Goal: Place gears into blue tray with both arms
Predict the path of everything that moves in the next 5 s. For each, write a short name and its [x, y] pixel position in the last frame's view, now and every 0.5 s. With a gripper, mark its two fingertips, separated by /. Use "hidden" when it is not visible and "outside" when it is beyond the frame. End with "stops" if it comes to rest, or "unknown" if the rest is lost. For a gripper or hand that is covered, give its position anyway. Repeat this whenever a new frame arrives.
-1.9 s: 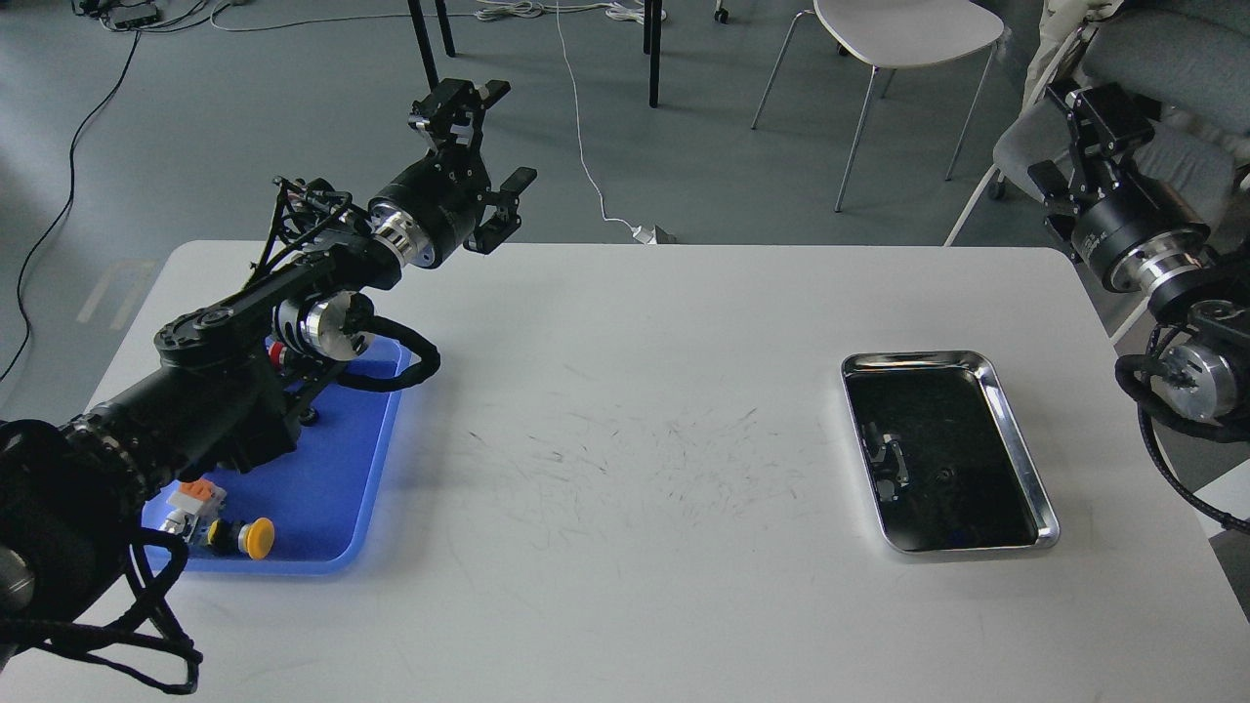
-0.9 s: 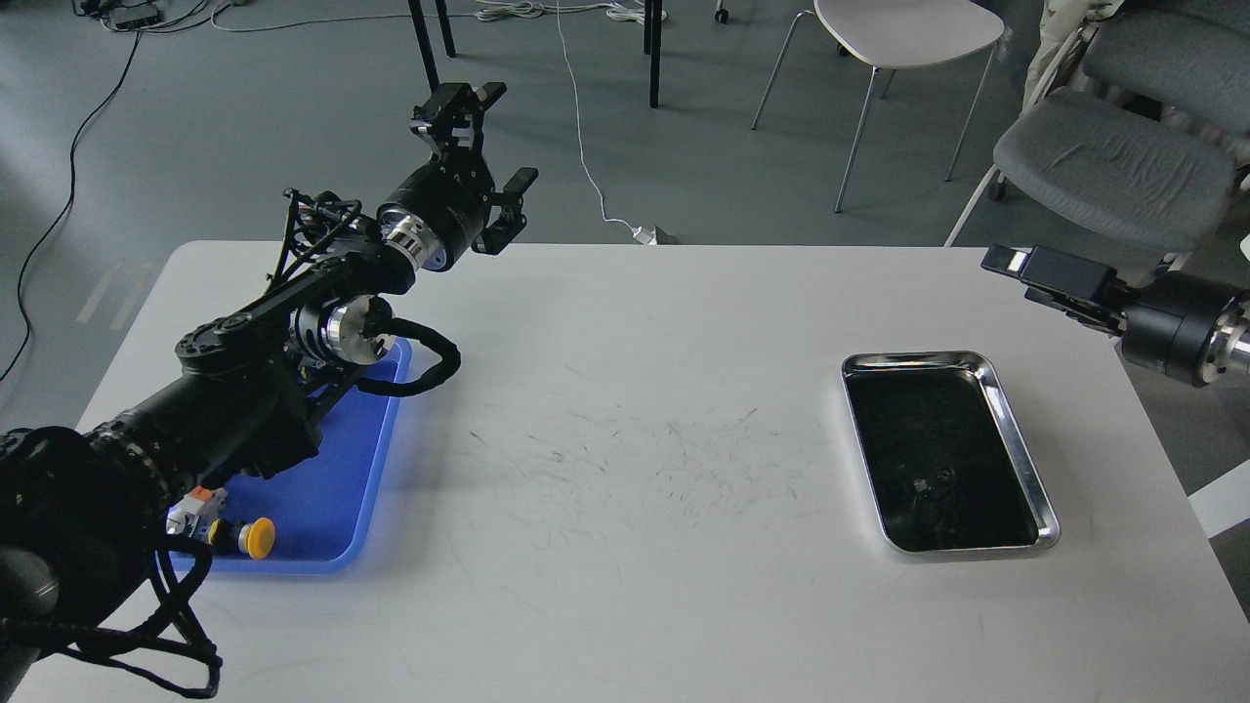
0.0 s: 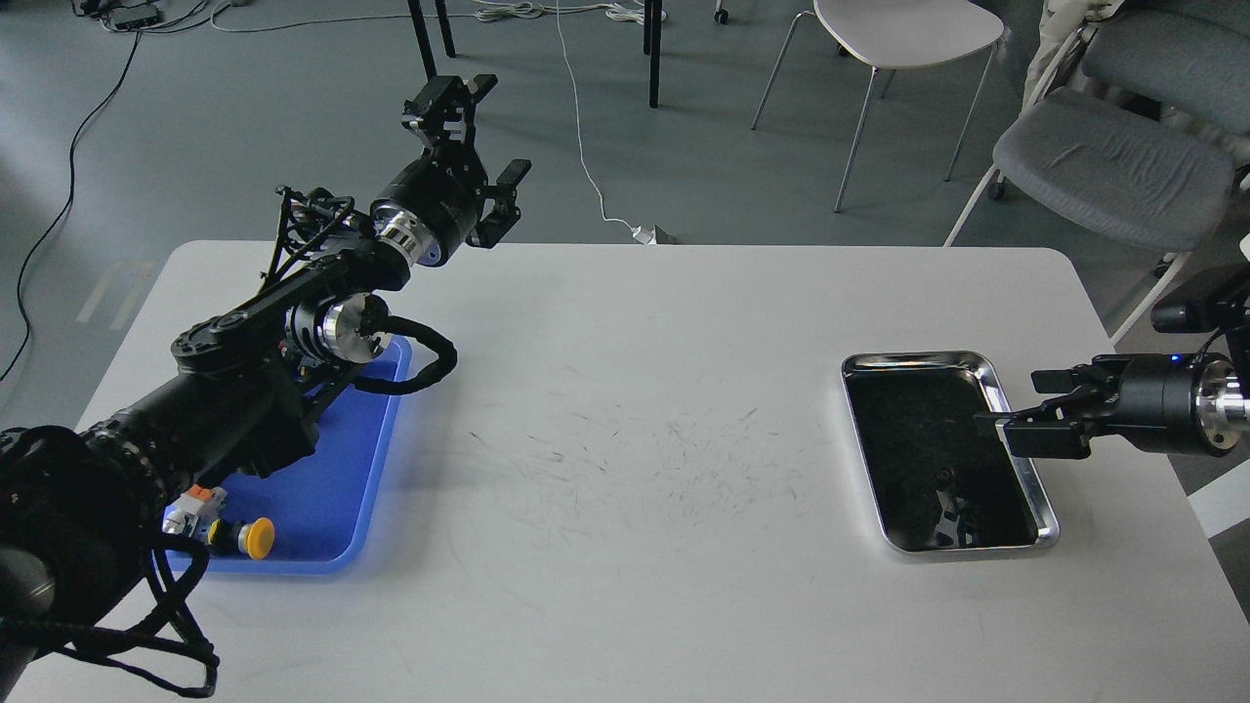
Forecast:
small black gear: [945, 475] [945, 475] [945, 475] [945, 475] [945, 475] [945, 475] [945, 473] [879, 384] [806, 287] [702, 243] [619, 295]
robot's left gripper: [484, 84]/[520, 160] [469, 73]/[508, 150] [432, 66]/[474, 143] [426, 69]/[468, 146] [415, 67]/[458, 143] [417, 68]/[460, 144] [414, 69]/[457, 145] [415, 70]/[457, 146] [393, 66]/[436, 142] [318, 30]/[367, 112] [274, 8]/[326, 93]
robot's right gripper: [979, 420]/[1032, 384] [998, 476]/[1040, 418] [955, 479]/[984, 422] [954, 489]/[975, 443] [925, 491]/[941, 449] [945, 495]/[957, 461] [942, 480]/[947, 467] [941, 469]/[941, 468] [879, 314]/[879, 313] [710, 220]/[711, 219] [615, 288]/[616, 287]

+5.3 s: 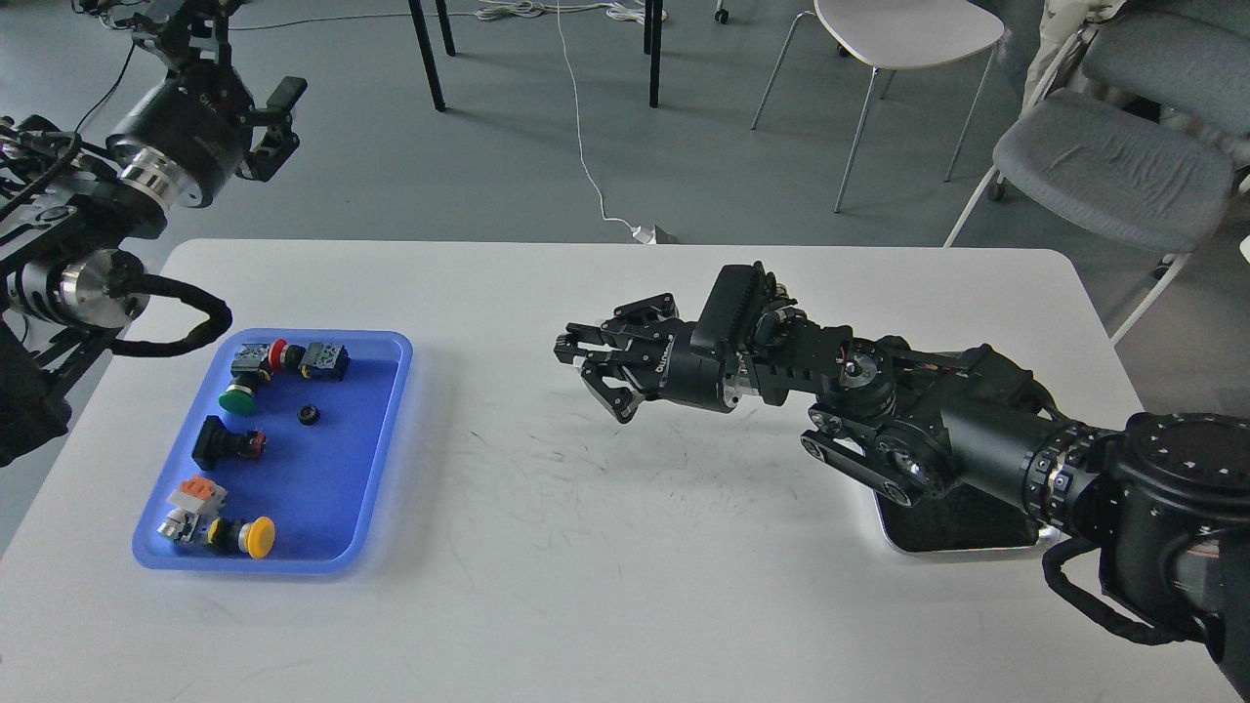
small black gear: [564, 350] [588, 390] [585, 423] [590, 442] [600, 455] stops
robot's left gripper: outside/[290, 78] outside/[270, 72] outside/[263, 74] outside/[257, 73] outside/[246, 67] outside/[240, 67] [199, 9]/[254, 100] [260, 58]/[297, 144] [316, 122]/[316, 193] [438, 227]/[399, 244] [466, 249]/[419, 239]
robot's right gripper: [565, 351]/[565, 350] [585, 391]/[585, 390] [585, 419]/[585, 418] [588, 445]/[589, 444] [596, 463]/[600, 448] [594, 475]/[612, 423] [588, 317]/[635, 281] [718, 81]/[769, 102] [955, 39]/[975, 98] [1106, 73]/[1108, 140] [1152, 102]/[1150, 170]

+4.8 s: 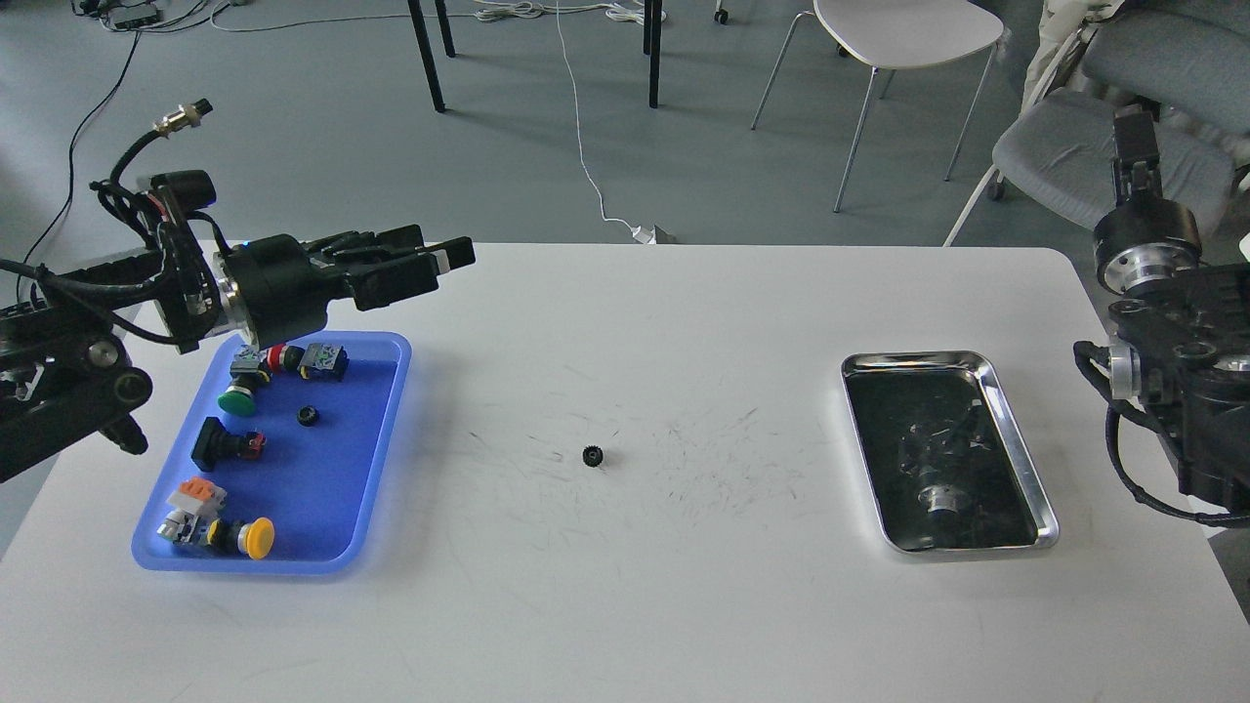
small black gear: [592, 457] [592, 457] [592, 457] [592, 457] [592, 457] [592, 457] [593, 458] [595, 460] [592, 461] [500, 422] [385, 396]
robot's left gripper: [465, 242]/[419, 234] [503, 341]/[457, 306] [552, 434]/[517, 379] [583, 459]/[556, 410] [610, 474]/[585, 427] [616, 479]/[594, 436] [612, 476]/[596, 444] [609, 472]/[597, 447] [601, 467]/[595, 456] [550, 443]/[547, 437] [396, 386]/[393, 379]
robot's right gripper: [1128, 110]/[1129, 176] [1204, 100]/[1185, 172] [1221, 119]/[1196, 191] [1239, 136]/[1208, 208] [1239, 139]/[1208, 211] [1237, 143]/[1207, 215] [1236, 147]/[1207, 218] [1235, 147]/[1206, 218] [1232, 148]/[1203, 219] [1225, 149]/[1197, 220] [1222, 158]/[1195, 228]

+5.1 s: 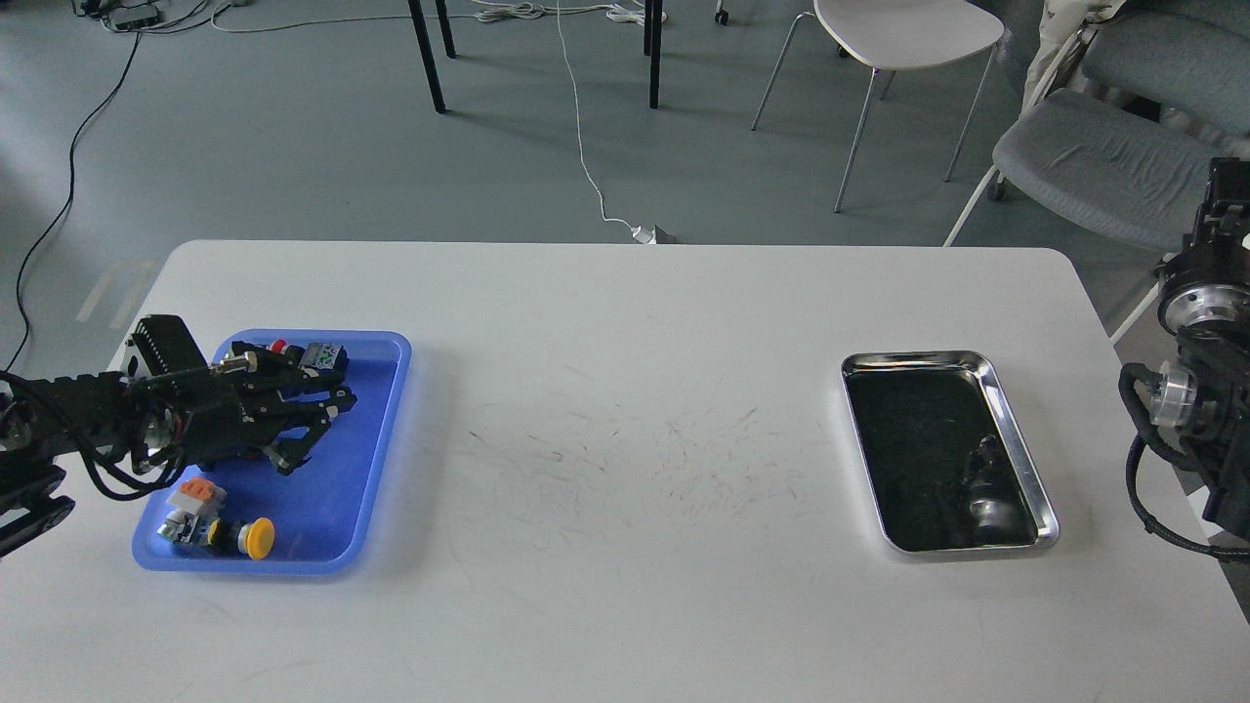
small black gear: [344, 396] [323, 442] [314, 463] [307, 464] [300, 465] stops
robot's left gripper: [358, 392]/[354, 385] [320, 447]/[316, 441] [319, 466]/[314, 459] [312, 466]/[304, 455] [313, 471]/[295, 446] [305, 410]/[249, 373] [276, 248]/[212, 245] [250, 121]/[215, 164] [245, 34]/[255, 110] [298, 72]/[332, 152] [399, 123]/[433, 202]
robot's right gripper: [1221, 159]/[1194, 229] [1218, 167]/[1193, 237] [1222, 167]/[1197, 237] [1213, 178]/[1190, 247] [1211, 178]/[1188, 247] [1213, 168]/[1193, 240] [1163, 133]/[1141, 205] [1135, 74]/[1096, 153] [1131, 1]/[1056, 87] [1075, 23]/[990, 98] [1001, 71]/[929, 143]

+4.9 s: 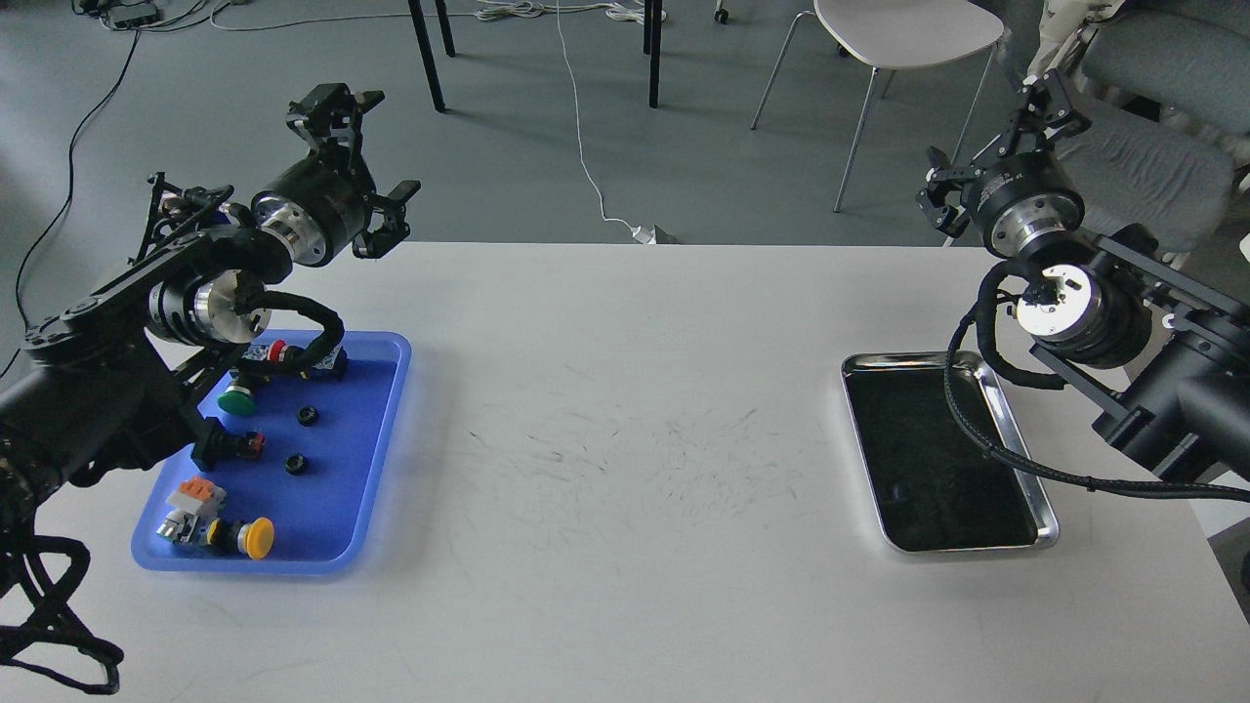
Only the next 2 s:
robot's left gripper: [375, 102]/[411, 182] [438, 155]/[466, 232] [400, 115]/[430, 194] [406, 101]/[438, 179] [387, 93]/[423, 172]
robot's right gripper: [1010, 72]/[936, 143] [991, 102]/[921, 171] [1017, 64]/[943, 136] [1014, 42]/[943, 118] [989, 42]/[918, 118]

